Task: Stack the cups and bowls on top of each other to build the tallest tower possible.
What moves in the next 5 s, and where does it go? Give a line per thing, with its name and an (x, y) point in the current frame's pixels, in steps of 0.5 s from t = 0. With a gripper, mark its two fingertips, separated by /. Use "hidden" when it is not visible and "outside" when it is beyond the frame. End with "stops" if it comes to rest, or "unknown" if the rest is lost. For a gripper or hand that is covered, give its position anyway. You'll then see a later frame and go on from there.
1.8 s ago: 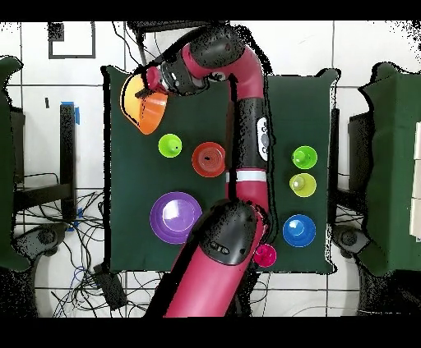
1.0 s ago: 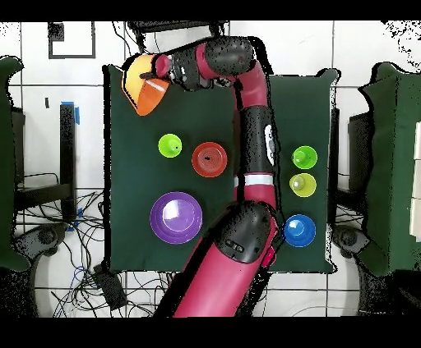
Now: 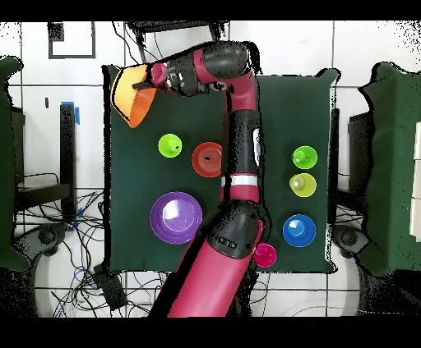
large orange bowl: (134, 95) (135, 107) (138, 104) (141, 97) (143, 84) (147, 75) (151, 73) (149, 76) (149, 83) (151, 87) (152, 89)
gripper: (136, 85)/(136, 85) (136, 98)/(136, 98) (137, 97)/(137, 97) (137, 84)/(137, 84) (140, 72)/(140, 72) (151, 65)/(151, 65) (156, 61)/(156, 61) (155, 67)/(155, 67) (155, 74)/(155, 74) (155, 79)/(155, 79) (157, 81)/(157, 81)

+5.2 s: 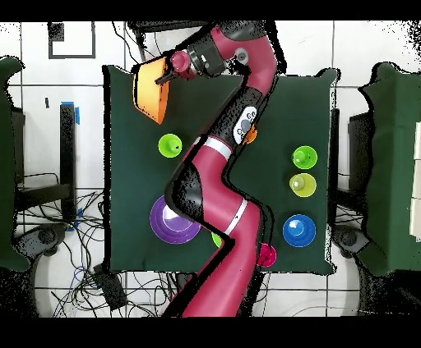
large orange bowl: (153, 89) (155, 91) (157, 91) (160, 91) (164, 90) (169, 88) (174, 85) (177, 81) (181, 77) (186, 77) (190, 64)
gripper: (158, 82)/(158, 82) (164, 83)/(164, 83) (168, 83)/(168, 83) (172, 85)/(172, 85) (180, 84)/(180, 84) (188, 80)/(188, 80) (193, 72)/(193, 72) (197, 63)/(197, 63) (201, 57)/(201, 57) (200, 54)/(209, 53) (201, 52)/(211, 51)

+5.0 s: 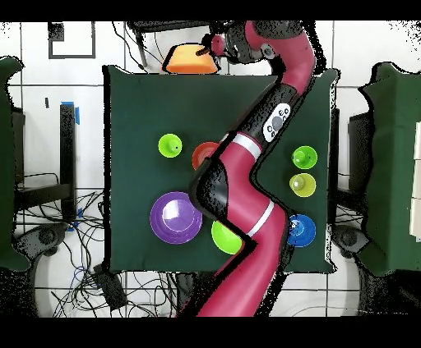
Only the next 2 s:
large orange bowl: (190, 64) (182, 64) (189, 49) (199, 43) (202, 35)
gripper: (201, 52)/(211, 51) (202, 52)/(211, 51) (205, 48)/(215, 47) (209, 38)/(220, 38) (216, 27)/(227, 27)

